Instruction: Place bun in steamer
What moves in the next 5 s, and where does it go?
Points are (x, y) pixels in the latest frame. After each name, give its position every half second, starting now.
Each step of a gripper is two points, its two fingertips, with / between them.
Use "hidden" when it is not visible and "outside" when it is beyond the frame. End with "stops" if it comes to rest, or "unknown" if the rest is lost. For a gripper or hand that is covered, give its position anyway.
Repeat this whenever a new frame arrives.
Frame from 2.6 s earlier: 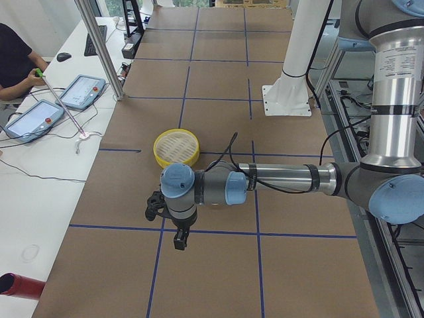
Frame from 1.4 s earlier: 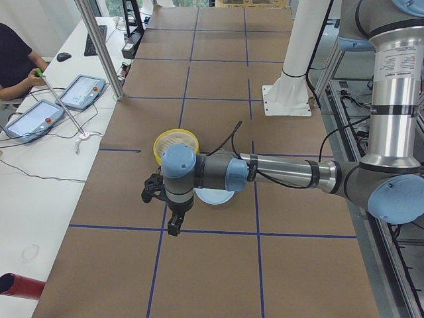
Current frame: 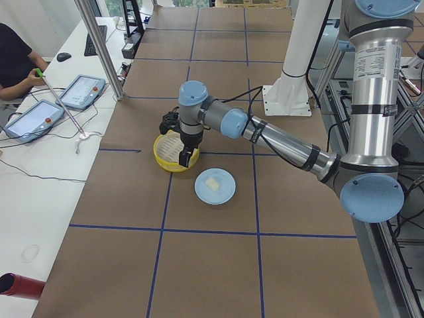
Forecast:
robot's left gripper: (185, 167)/(194, 150) (190, 168)/(198, 151) (201, 173)/(206, 156) (206, 186)/(209, 169) (210, 190)/(213, 174) (212, 194)/(215, 178) (212, 192)/(215, 176) (211, 190)/(213, 174) (211, 192)/(214, 177) (212, 192)/(215, 180) (213, 186)/(214, 184)

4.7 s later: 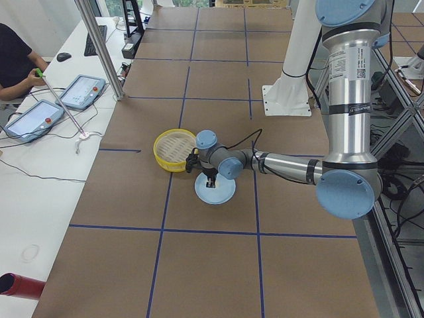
pale cream bun: (212, 184) (212, 180) (206, 170) (192, 151) (176, 134) (176, 139) (176, 145) (176, 148) (176, 148) (176, 148) hidden
robot's left gripper: (213, 189)/(214, 182) (213, 185)/(214, 182) (210, 172)/(211, 169) (189, 149)/(190, 146) (175, 134)/(176, 131) (179, 143)/(180, 140) (178, 149)/(179, 147) (177, 151)/(180, 146) (174, 151)/(180, 138) (158, 143)/(167, 129) (154, 176)/(164, 158)

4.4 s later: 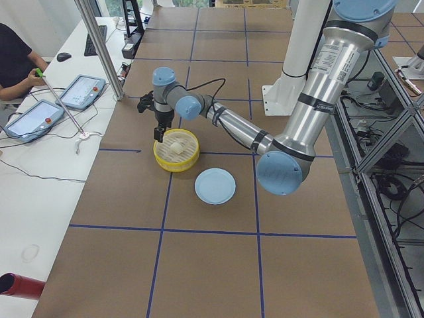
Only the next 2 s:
robot's left gripper: (161, 143)/(169, 129) (153, 168)/(163, 150) (177, 223)/(186, 201) (189, 239)/(195, 216) (190, 238)/(196, 215)

